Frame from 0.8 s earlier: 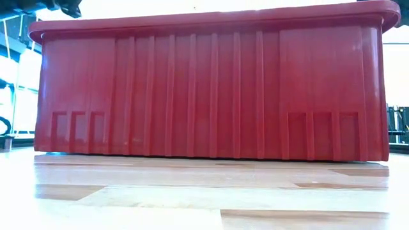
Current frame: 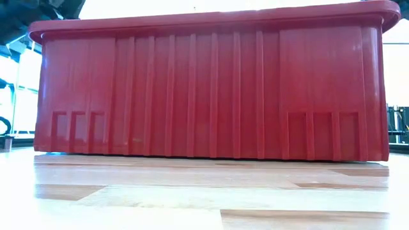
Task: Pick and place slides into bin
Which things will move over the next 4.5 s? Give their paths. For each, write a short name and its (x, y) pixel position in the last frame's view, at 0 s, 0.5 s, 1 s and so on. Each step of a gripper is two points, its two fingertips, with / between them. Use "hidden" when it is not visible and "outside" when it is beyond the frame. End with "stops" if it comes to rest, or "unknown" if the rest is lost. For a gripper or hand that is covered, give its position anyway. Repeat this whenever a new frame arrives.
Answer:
left gripper: (86, 45)/(72, 47) (99, 54)/(84, 57) (109, 63)/(96, 65) (109, 64)/(98, 66) stops

